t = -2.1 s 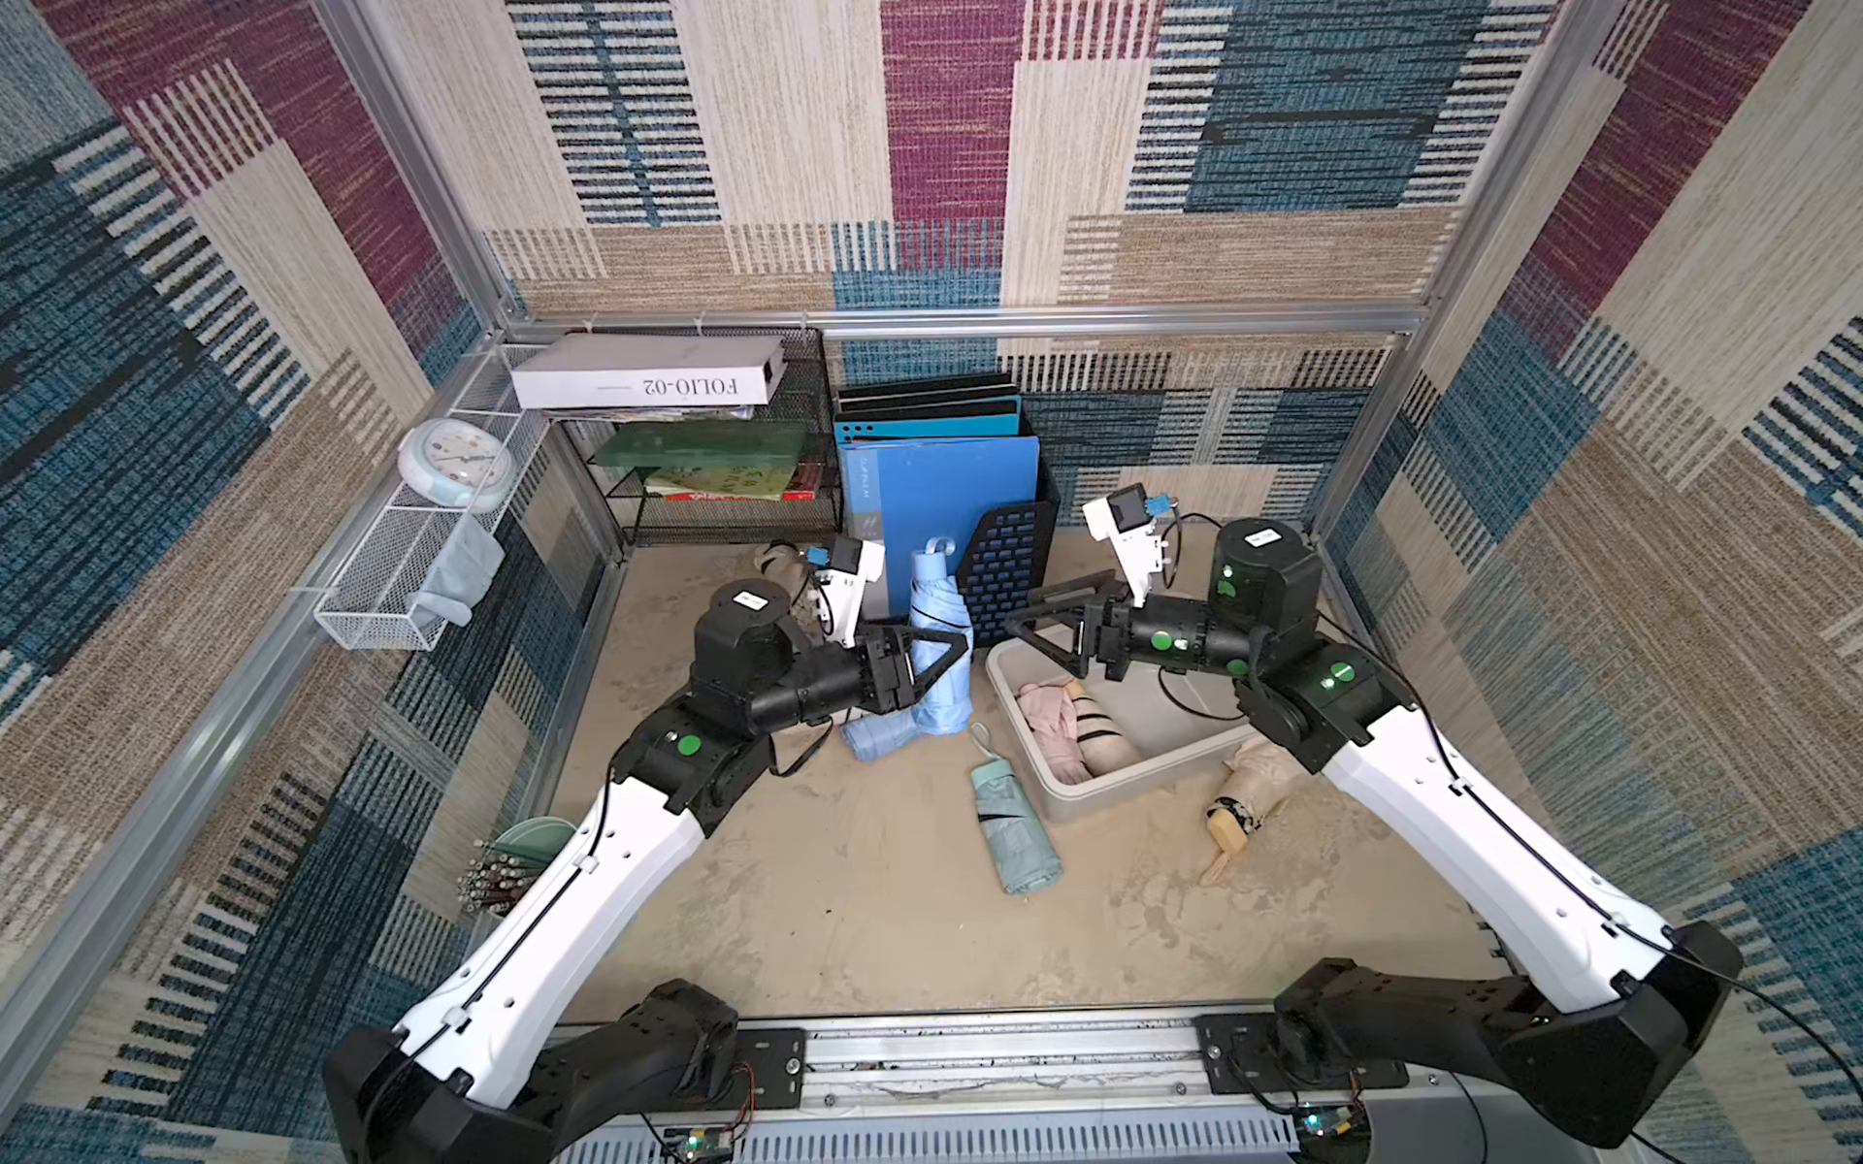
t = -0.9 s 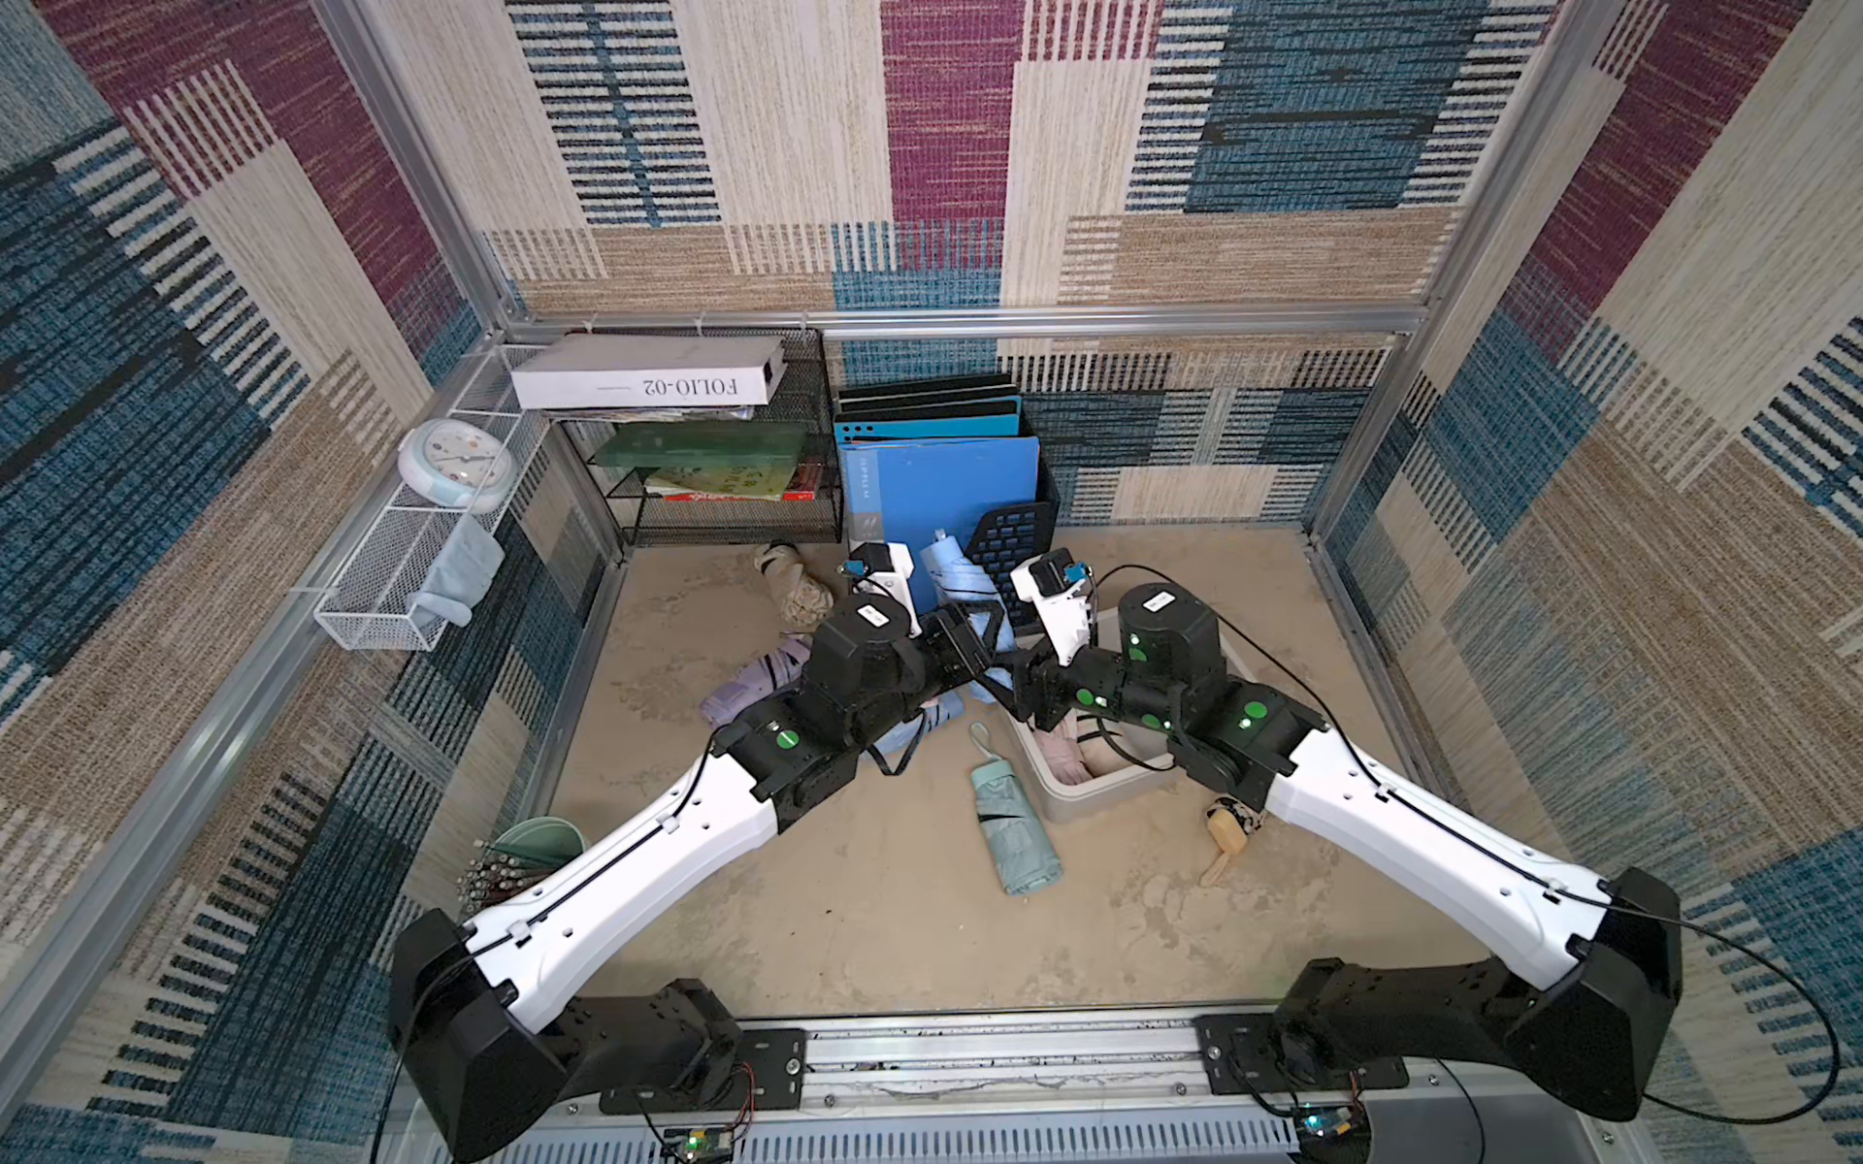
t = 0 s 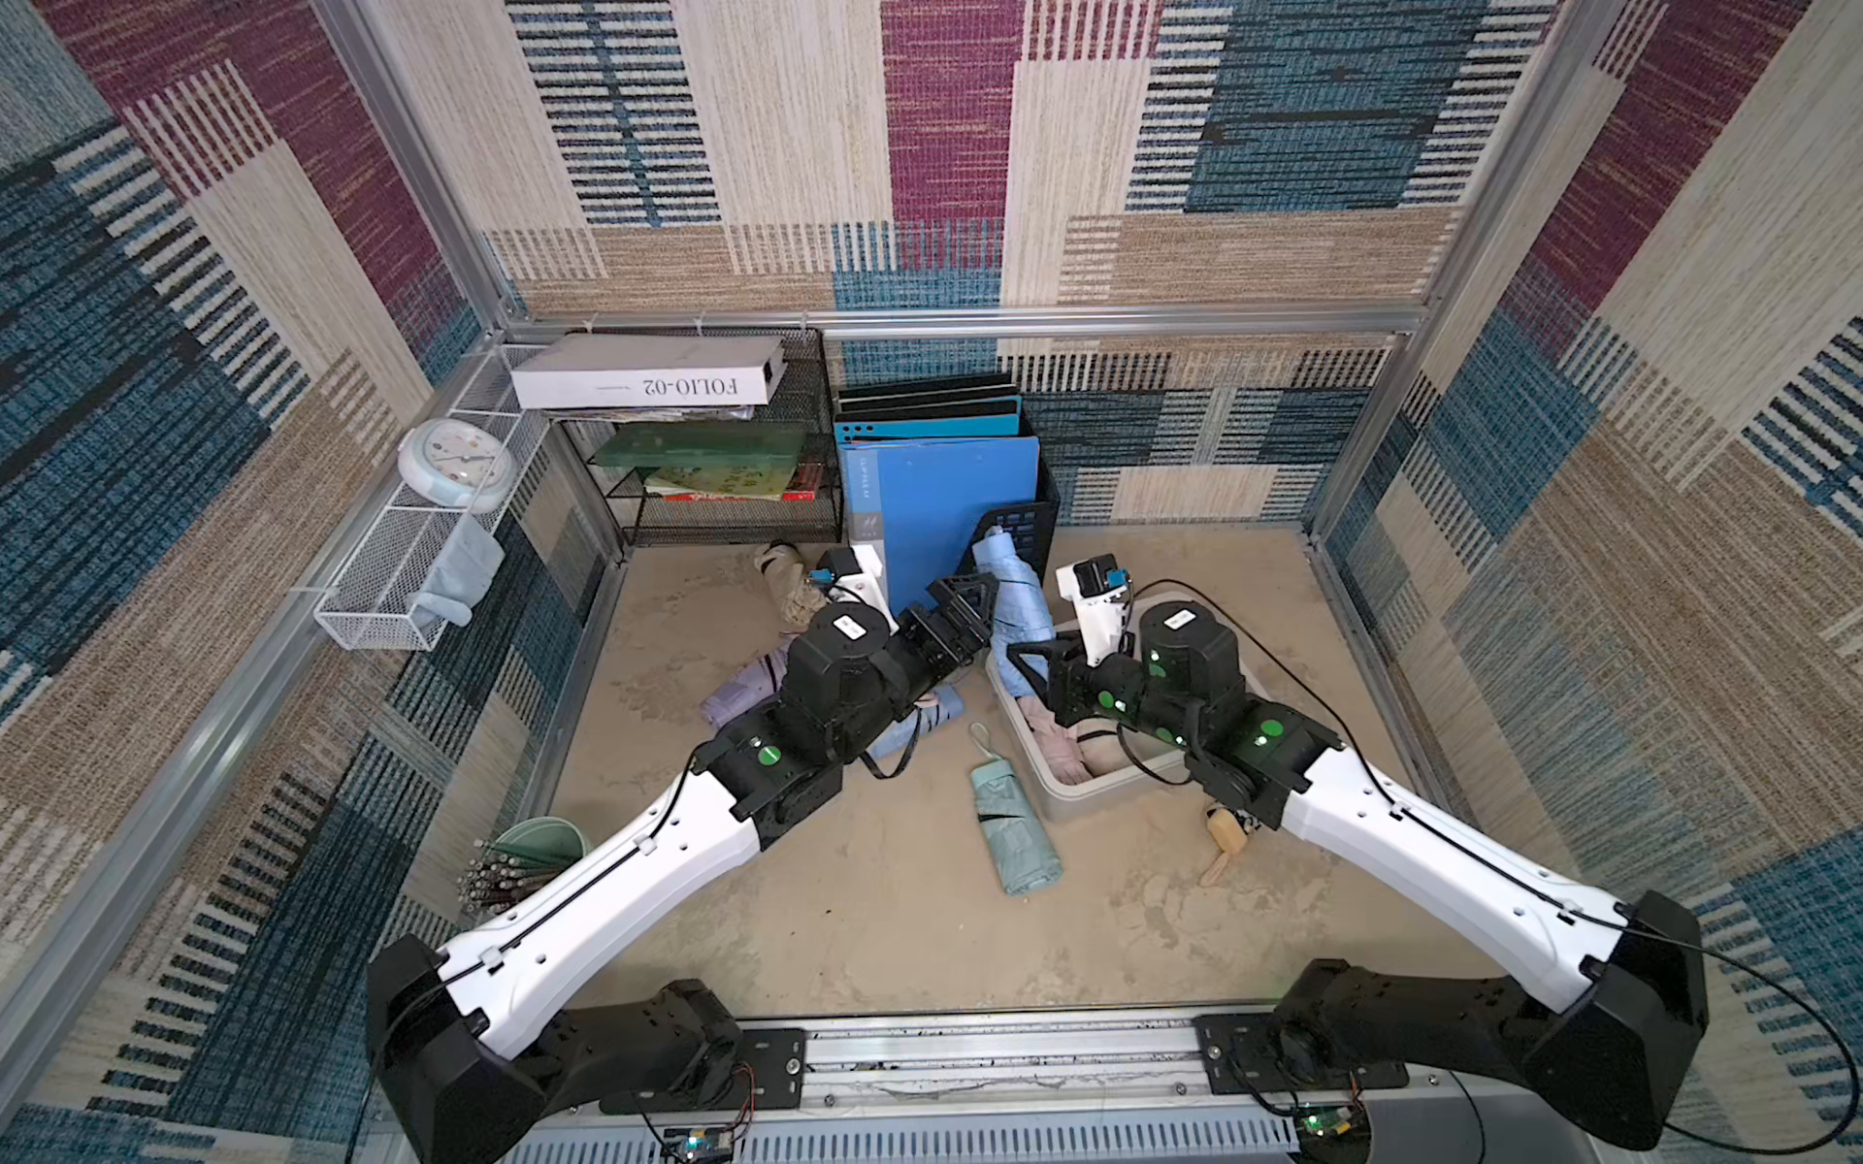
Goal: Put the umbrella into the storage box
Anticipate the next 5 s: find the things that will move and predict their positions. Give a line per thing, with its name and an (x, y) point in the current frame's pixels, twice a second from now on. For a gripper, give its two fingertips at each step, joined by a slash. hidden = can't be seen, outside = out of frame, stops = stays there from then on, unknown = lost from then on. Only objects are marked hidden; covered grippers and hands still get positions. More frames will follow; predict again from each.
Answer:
light blue folded umbrella: (1016, 617) (1090, 657) (1125, 687) (1116, 692) (1127, 716) (1139, 722) stops
robot's left gripper: (947, 623)/(994, 580) (962, 713)/(1011, 669) (997, 741)/(1037, 707) (1015, 735)/(1038, 718) (1017, 722)/(1035, 712) (1018, 717)/(1035, 710) (1020, 715)/(1036, 708) (1020, 714)/(1039, 706) (984, 690)/(1037, 666) (839, 732)/(890, 685) (775, 779)/(828, 726)
robot's right gripper: (1013, 646)/(1031, 639) (1121, 691)/(1141, 684) (1140, 723)/(1158, 712) (1128, 723)/(1146, 711) (1132, 721)/(1167, 698) (1141, 692)/(1163, 685) (1168, 702)/(1185, 697) (1128, 708)/(1148, 704) (1127, 645)/(1169, 640) (1004, 737)/(1053, 716) (958, 846)/(1008, 808)

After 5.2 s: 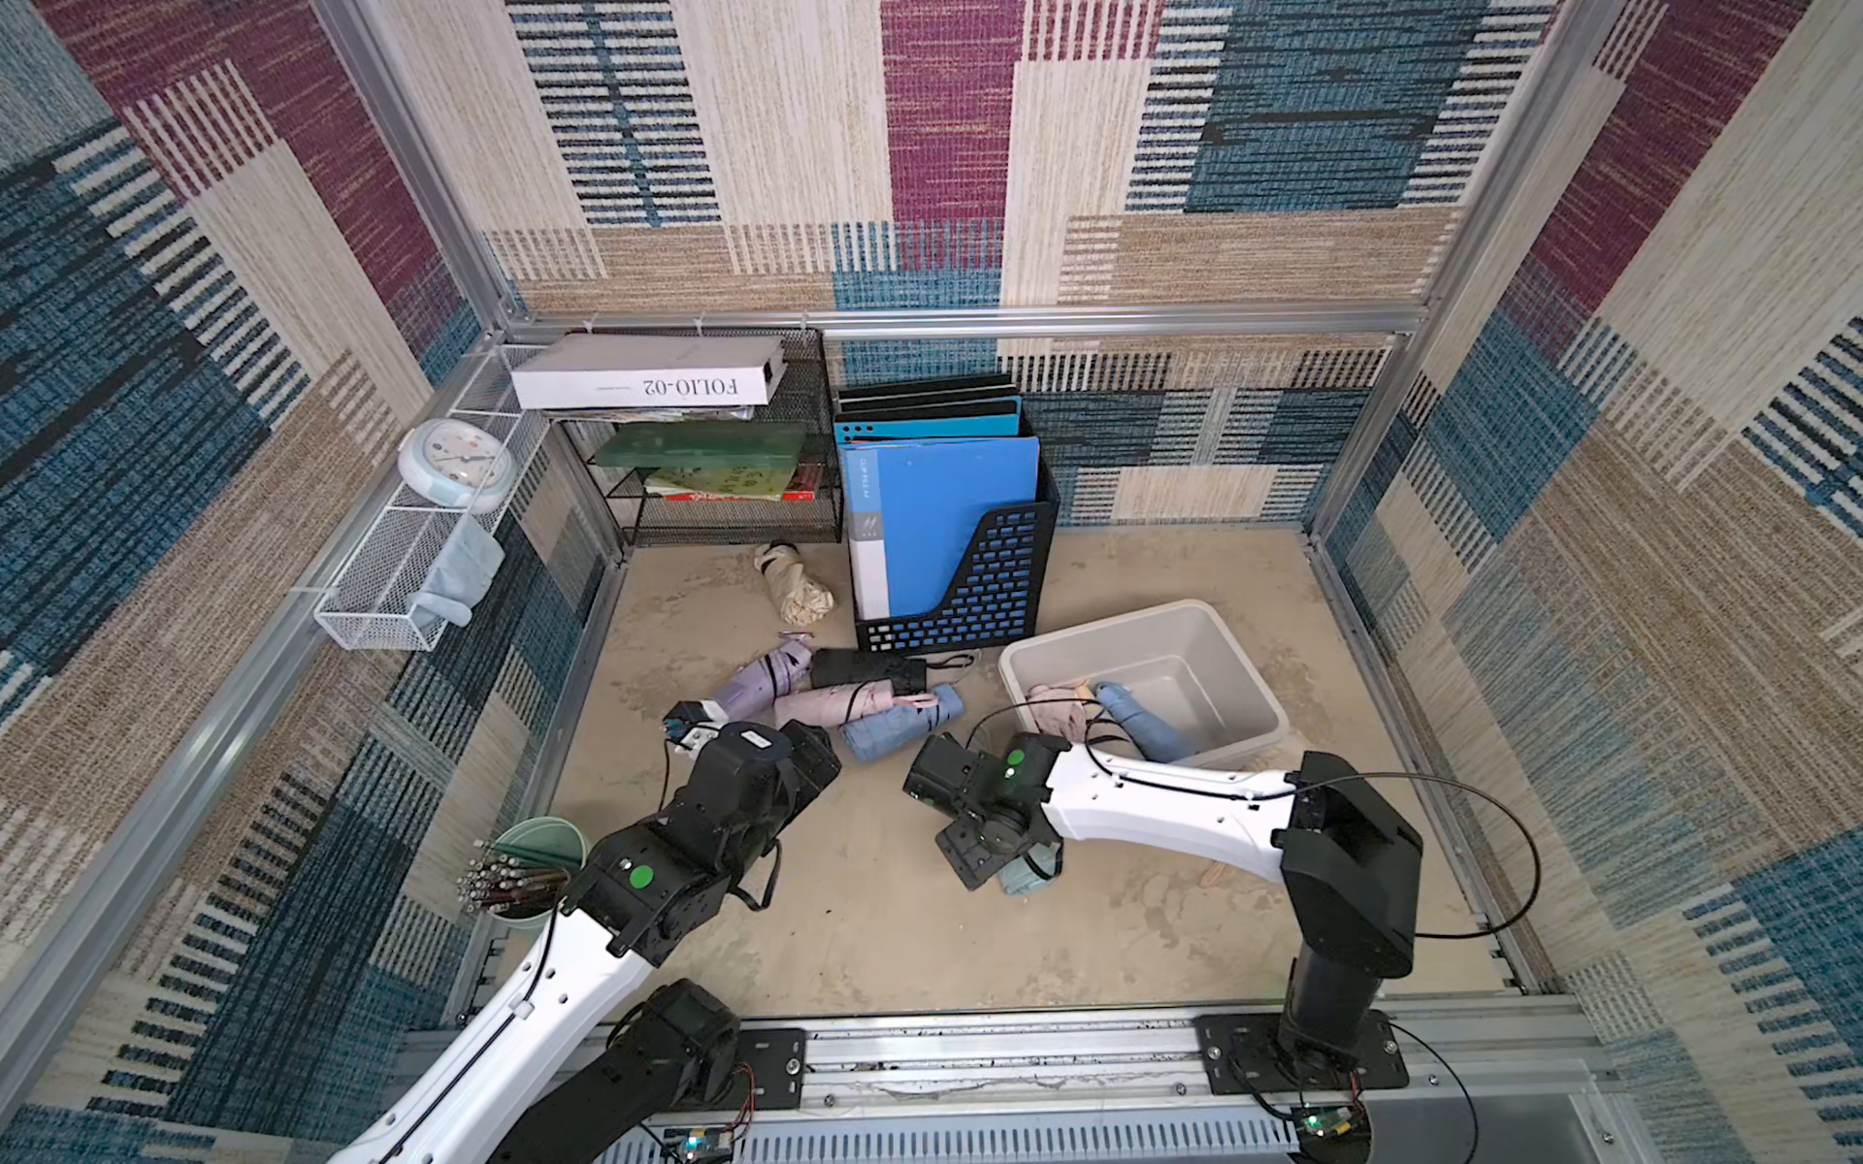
mint green folded umbrella: (1013, 829) (1013, 829) (987, 856) (975, 861) (975, 863) (972, 856) (975, 800) (1063, 704) (1167, 690) (1186, 693) (1185, 702)
robot's left gripper: (770, 786)/(824, 733) (775, 791)/(827, 737) (779, 796)/(831, 743) (780, 796)/(832, 743) (780, 796)/(831, 743) (777, 791)/(827, 738) (769, 768)/(818, 713) (842, 730)/(889, 682) (953, 722)/(1003, 685) (1001, 726)/(1043, 698) (1017, 729)/(1049, 708)
robot's right gripper: (968, 859)/(1021, 818) (989, 864)/(1040, 823) (950, 883)/(1001, 842) (941, 877)/(997, 840) (949, 878)/(988, 850) (953, 872)/(985, 849) (937, 823)/(967, 799) (1050, 708)/(1083, 692) (1156, 702)/(1188, 686) (1182, 711)/(1211, 692) (1166, 720)/(1203, 696)

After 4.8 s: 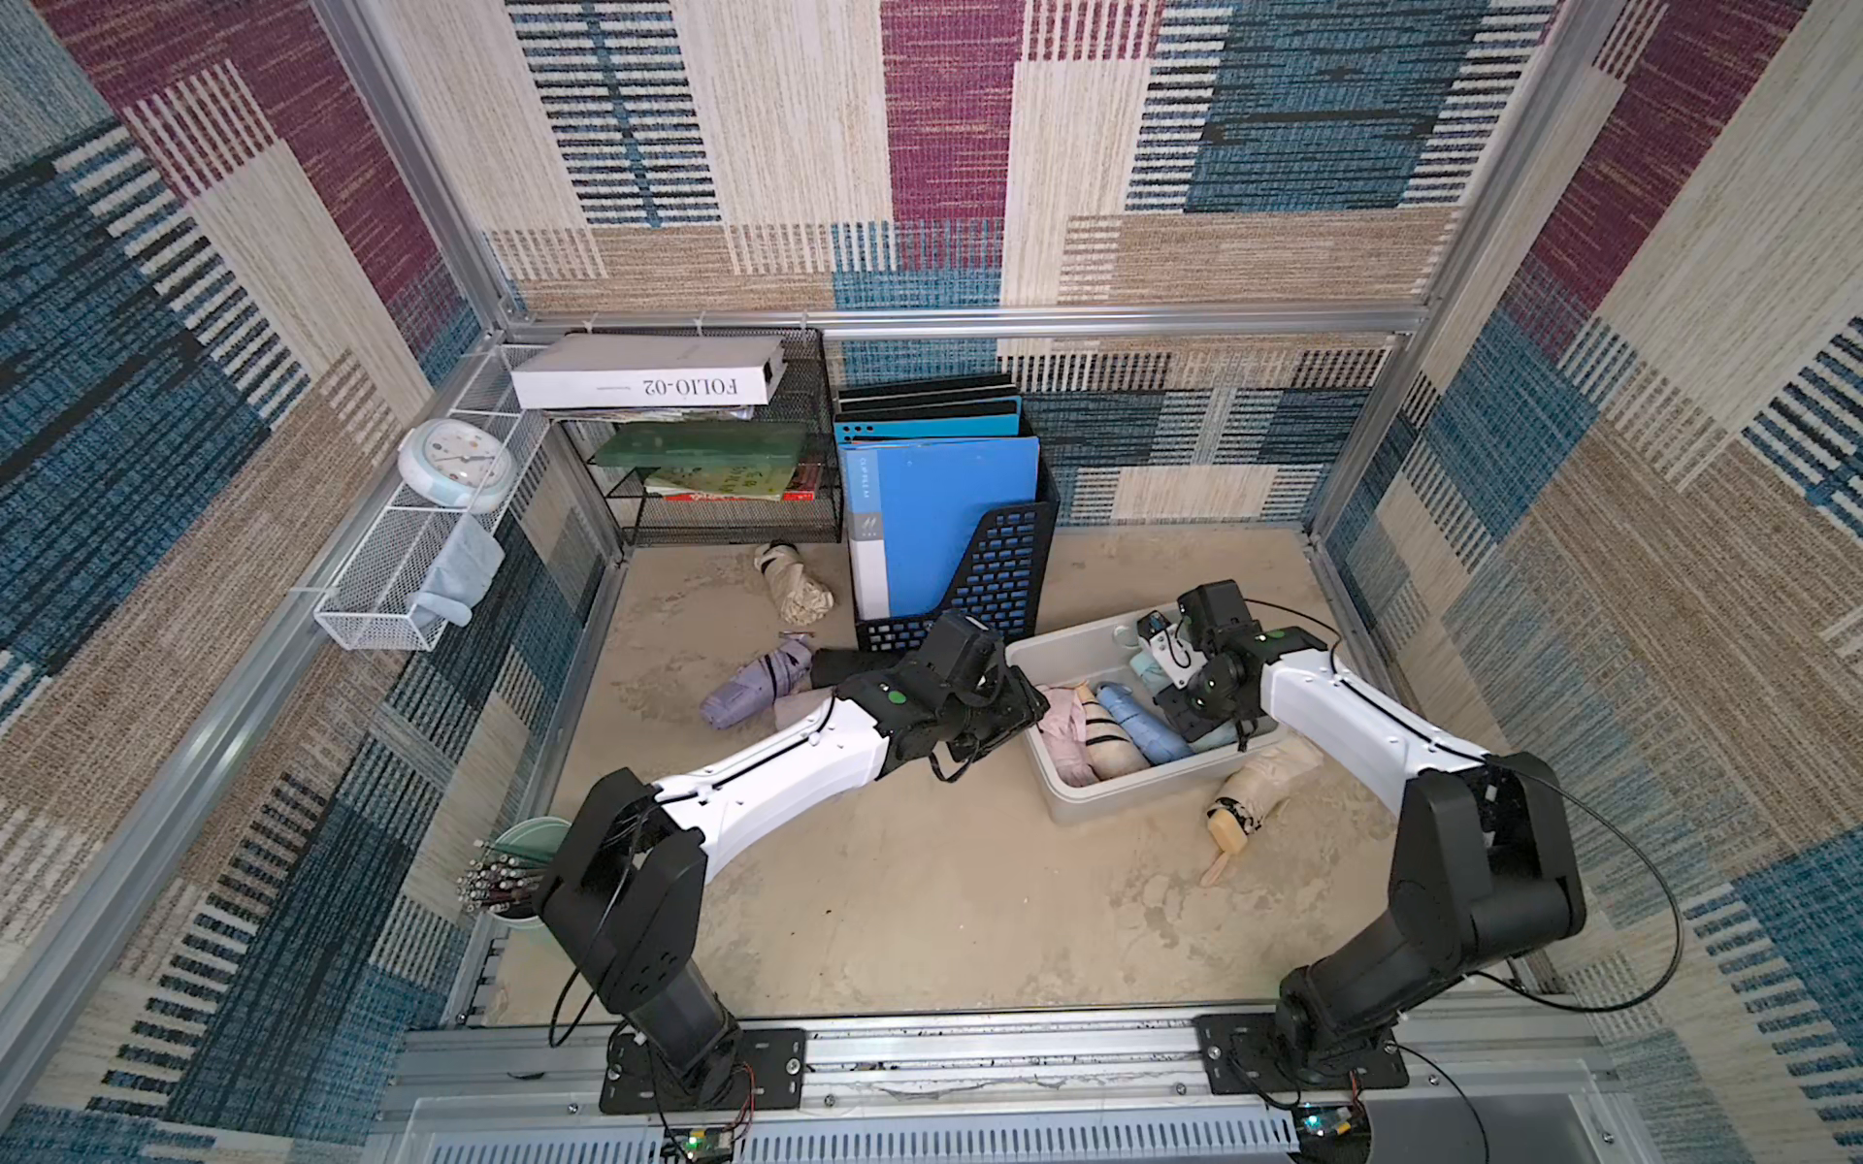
light blue folded umbrella: (1141, 725) (1141, 725) (1141, 725) (1133, 727) (1111, 734) (1090, 741) (1075, 747) stops
mint green folded umbrella: (1185, 698) (1186, 705) (1186, 707) (1177, 709) (1156, 715) (1136, 721) (1120, 727) stops
beige umbrella with wooden handle: (1255, 794) (1255, 794) (1255, 794) (1255, 794) (1255, 794) (1255, 794) (1255, 794) (1255, 794) (1255, 794) (1255, 783) (1261, 749)
white plastic storage box: (1144, 704) (1144, 704) (1144, 704) (1135, 707) (1113, 714) (1090, 721) (1071, 728) stops
robot's left gripper: (1012, 729)/(1048, 705) (1023, 726)/(1049, 708) (1020, 723)/(1038, 712) (993, 728)/(1024, 713) (1013, 722)/(1040, 707) (986, 721)/(998, 714) (925, 746)/(961, 728) (904, 696)/(962, 665) (891, 692)/(946, 660) (892, 684)/(946, 654) (889, 639)/(945, 627)
robot's right gripper: (1174, 720)/(1201, 701) (1163, 690)/(1208, 665) (1171, 643)/(1226, 637) (1200, 649)/(1262, 658) (1205, 657)/(1267, 668) (1206, 667)/(1269, 681) (1221, 713)/(1284, 737) (1234, 759)/(1295, 794) (1241, 767)/(1289, 798) (1249, 761)/(1273, 777) (1268, 735)/(1292, 754)

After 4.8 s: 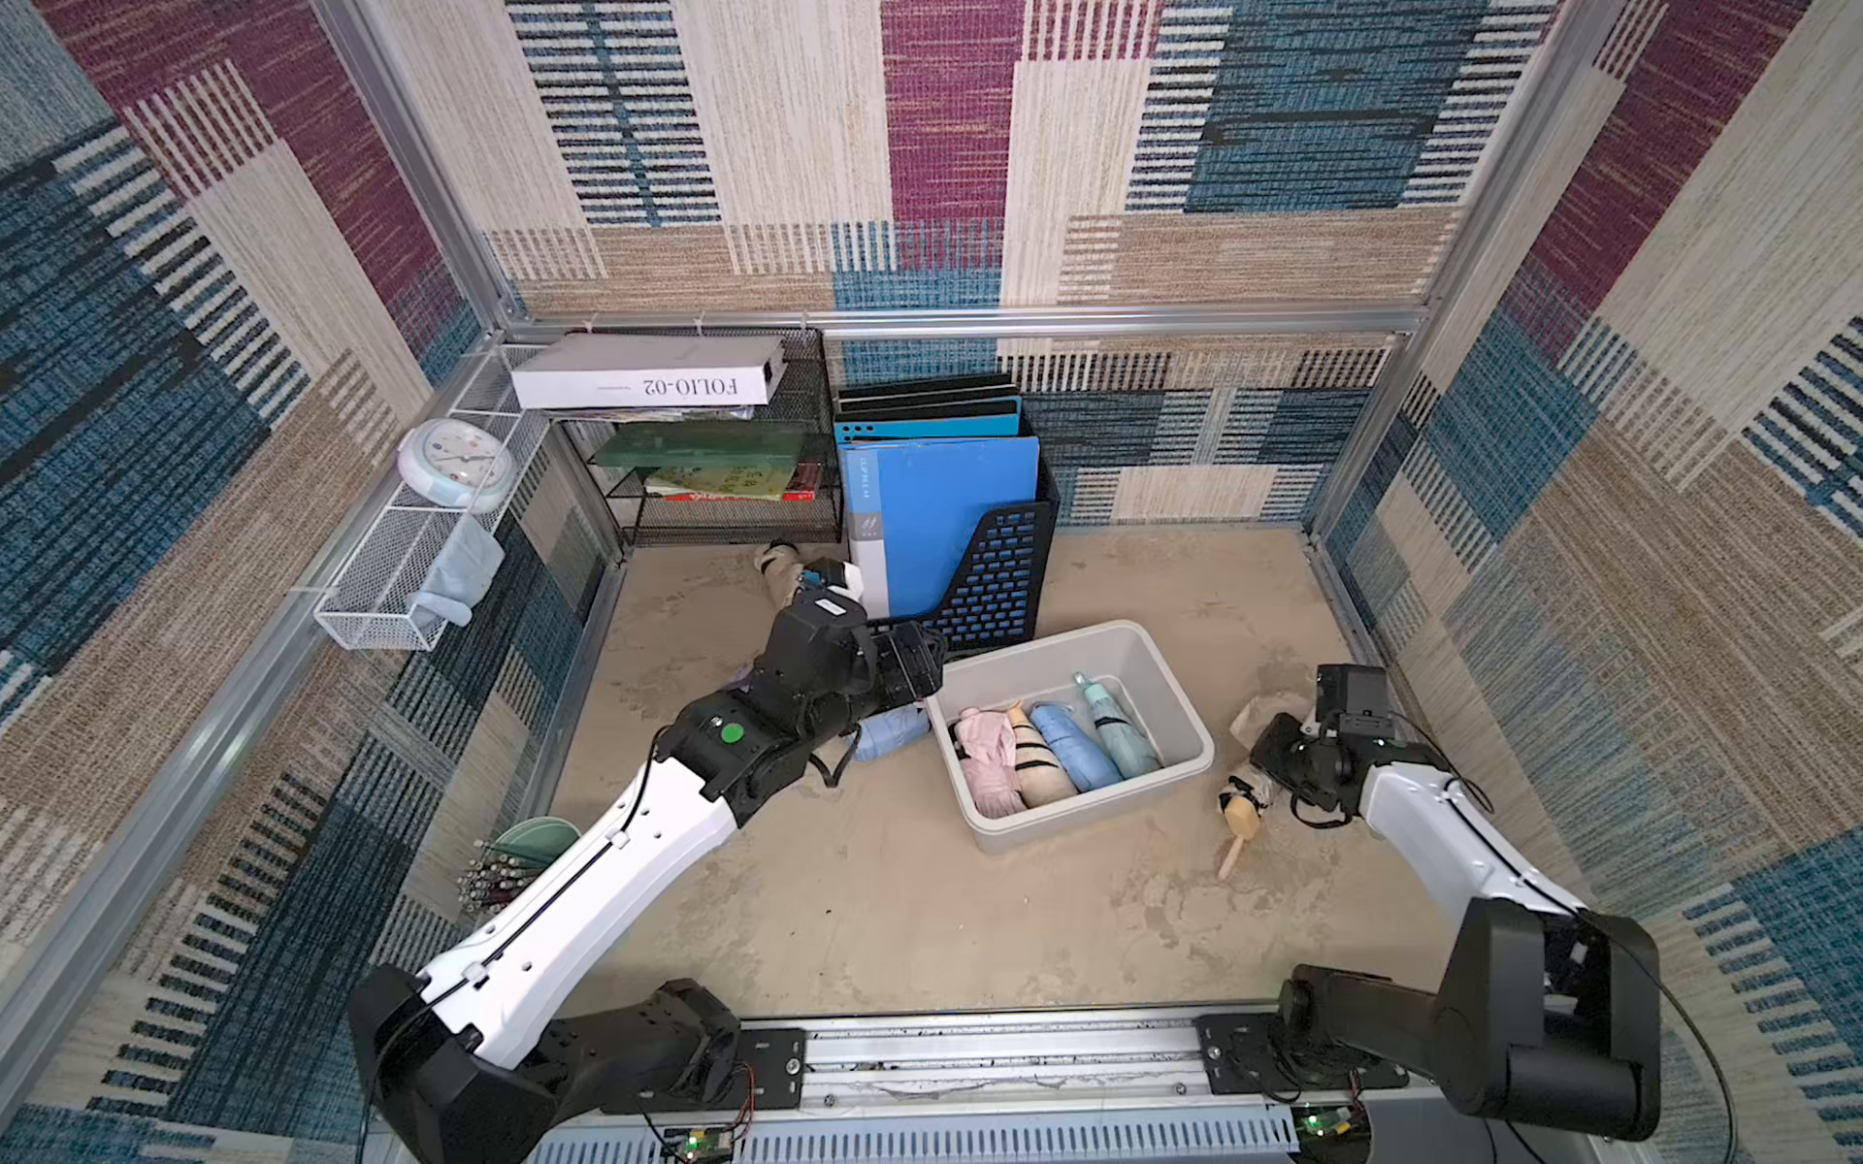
beige umbrella with wooden handle: (1255, 771) (1273, 706) (1275, 650) (1235, 625) (1213, 618) (1199, 627) (1153, 642) (1107, 658) (1085, 691) (1084, 711) (1081, 723)
robot's left gripper: (888, 661)/(944, 641) (945, 597)/(1002, 613) (1112, 641)/(1155, 724) (1184, 629)/(1224, 733) (1212, 629)/(1236, 697) (1219, 636)/(1232, 674) (1218, 637)/(1231, 675) (1103, 635)/(1120, 667) (1062, 652)/(1076, 677) (1075, 669)/(1086, 694) (1070, 688)/(1080, 712)
robot's right gripper: (1257, 749)/(1281, 766) (1300, 691)/(1322, 713) (1265, 625)/(1273, 651) (1215, 607)/(1214, 637) (1194, 614)/(1190, 645) (1195, 614)/(1190, 646) (1194, 594)/(1187, 655) (1253, 558)/(1272, 601) (1158, 709)/(1188, 666) (1099, 744)/(1111, 690) (1058, 751)/(1063, 712)

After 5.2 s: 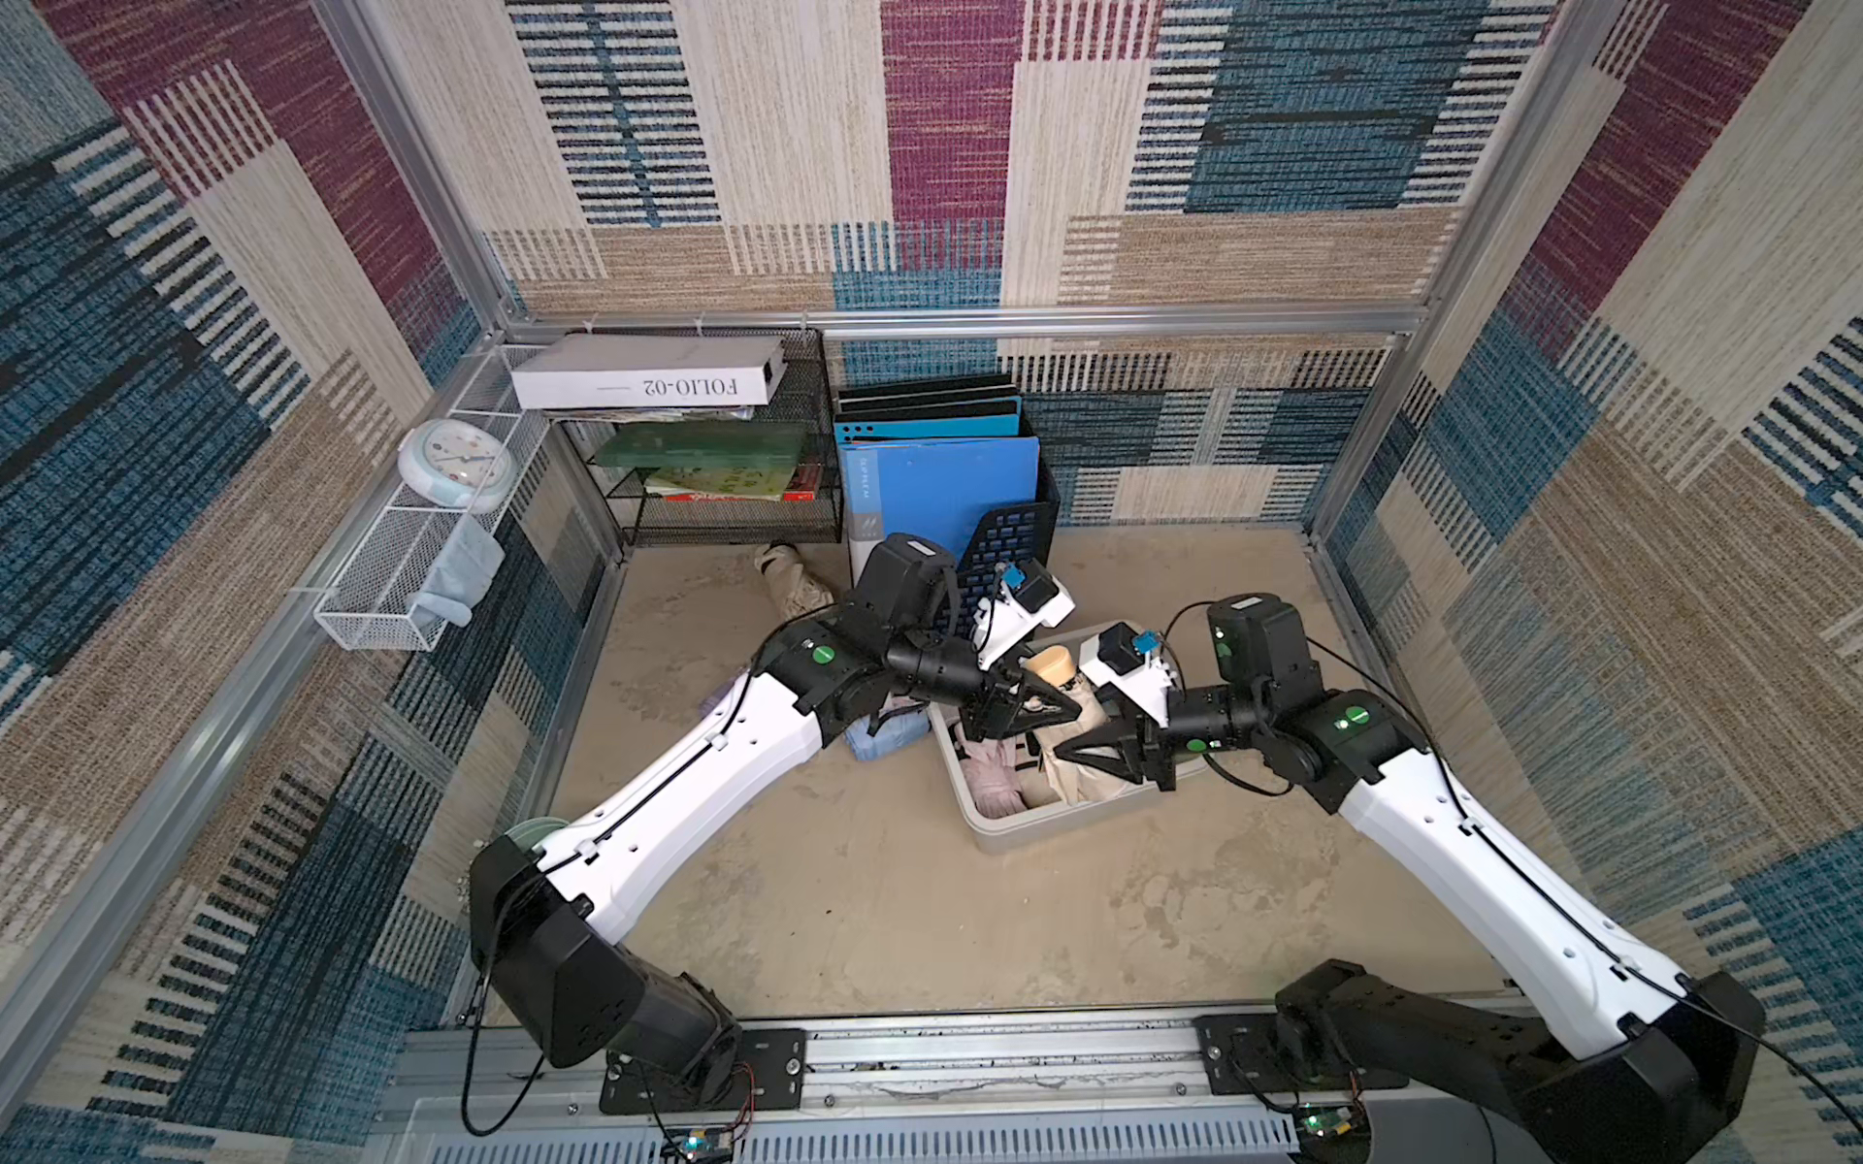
beige umbrella with wooden handle: (1080, 727) (1070, 749) (1058, 728) (1048, 714) (1032, 729) (1005, 748) (992, 754) stops
robot's left gripper: (1068, 689)/(1079, 713) (1054, 650)/(1085, 721) (952, 626)/(1018, 669) (888, 697)/(947, 675) (919, 752)/(963, 723) (944, 759)/(969, 740) (951, 756)/(965, 747) (953, 754)/(965, 746) (909, 716)/(957, 687) (799, 731)/(837, 680) (802, 727)/(816, 666)
robot's right gripper: (1055, 750)/(1059, 722) (1055, 772)/(1059, 752) (1038, 742)/(1046, 731) (1029, 707)/(1042, 704) (1012, 733)/(1027, 734) (981, 762)/(996, 763) (981, 745)/(1013, 745) (996, 781)/(1012, 780) (1002, 722)/(1043, 714) (1020, 676)/(1064, 661) (1024, 657)/(1073, 642)

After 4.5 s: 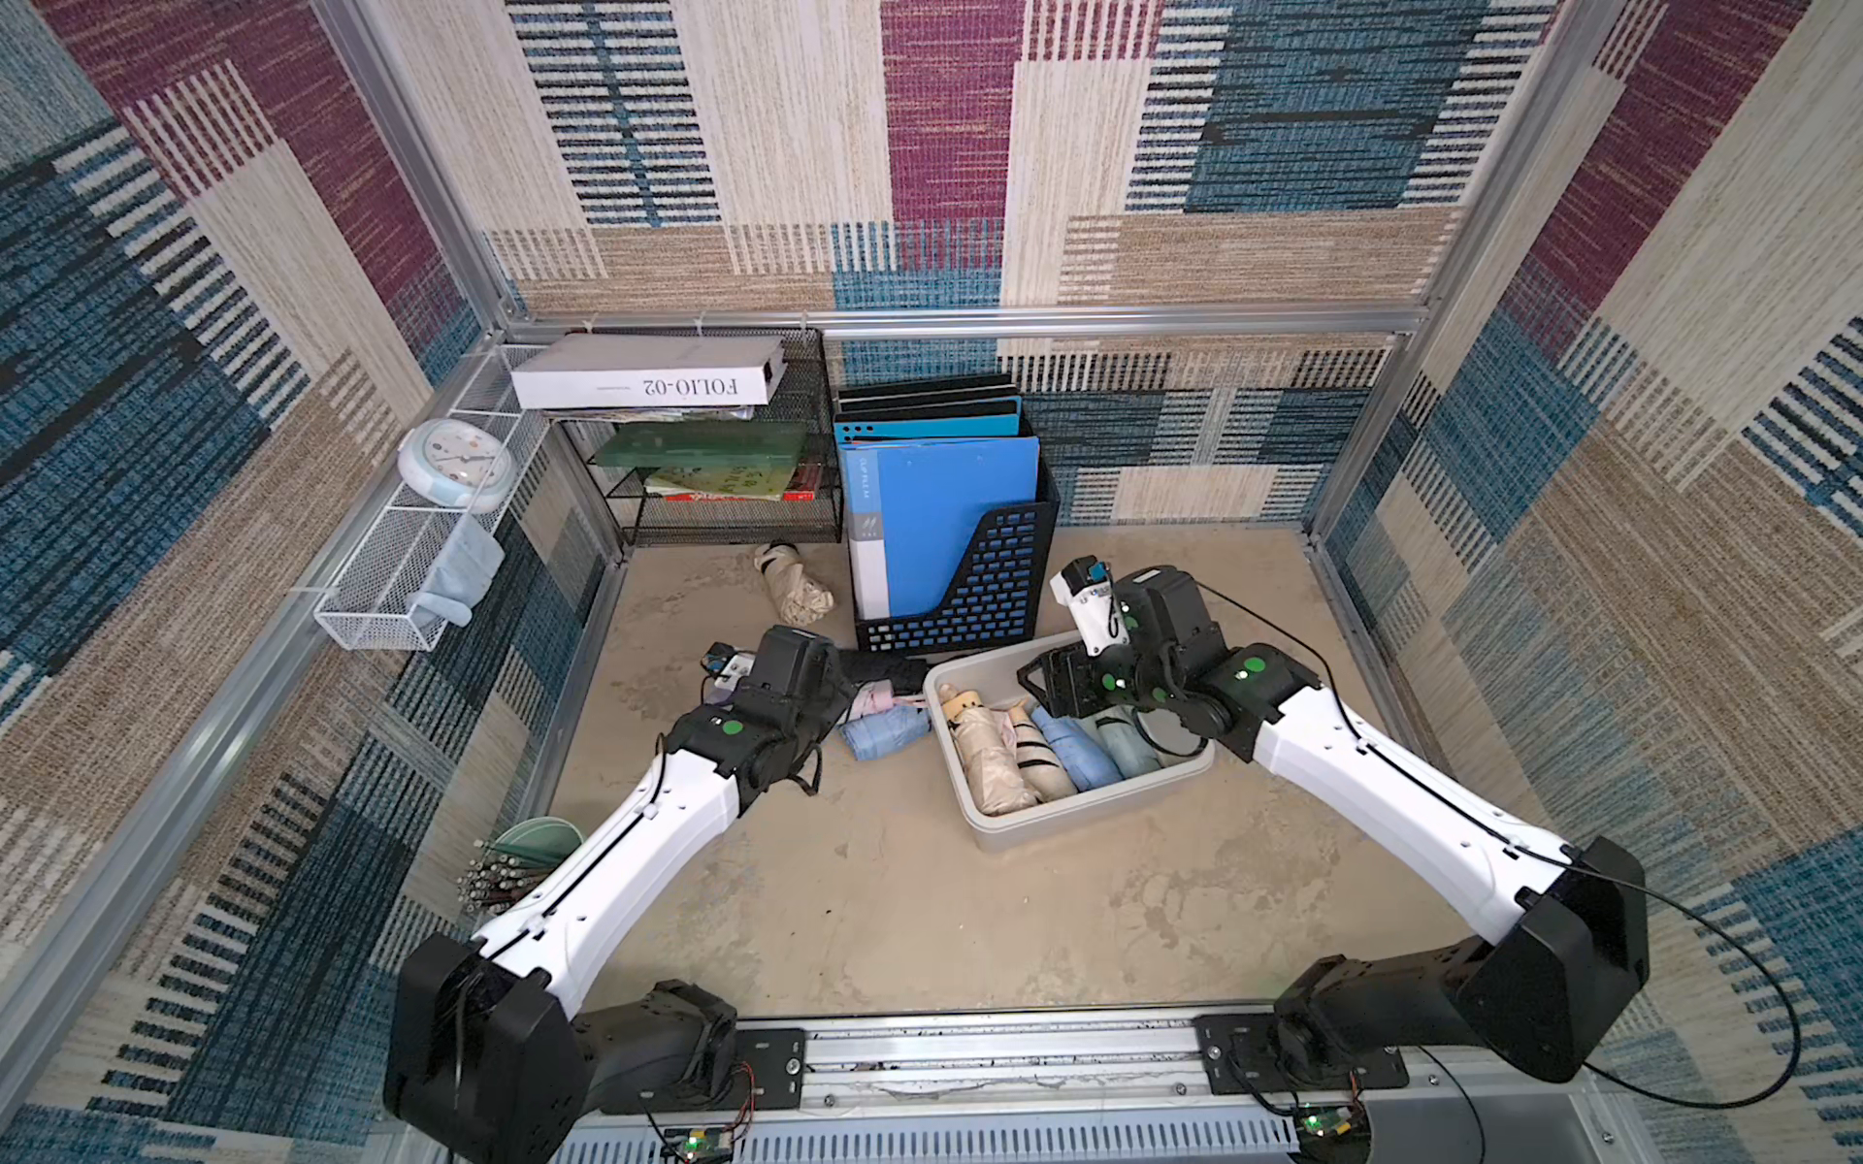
pink folded umbrella with loop strap: (841, 704) (841, 704) (841, 704) (841, 704) (838, 706) (842, 683) (862, 655) (923, 640) (957, 653) (979, 667) (980, 683)
robot's left gripper: (799, 731)/(837, 680) (802, 727)/(816, 666) (816, 741)/(818, 679) (824, 726)/(822, 688) (820, 715)/(818, 700) (810, 693)/(806, 674) (839, 678)/(834, 655) (912, 649)/(906, 623) (959, 662)/(956, 634) (975, 668)/(974, 639) (965, 701)/(960, 616)
robot's right gripper: (1020, 676)/(1064, 661) (1024, 657)/(1073, 642) (1035, 646)/(1086, 632) (1042, 640)/(1094, 629) (1042, 638)/(1093, 628) (1028, 642)/(1073, 629) (1006, 683)/(1032, 645) (973, 717)/(983, 653) (962, 675)/(977, 605) (962, 680)/(964, 640) (962, 699)/(961, 670)

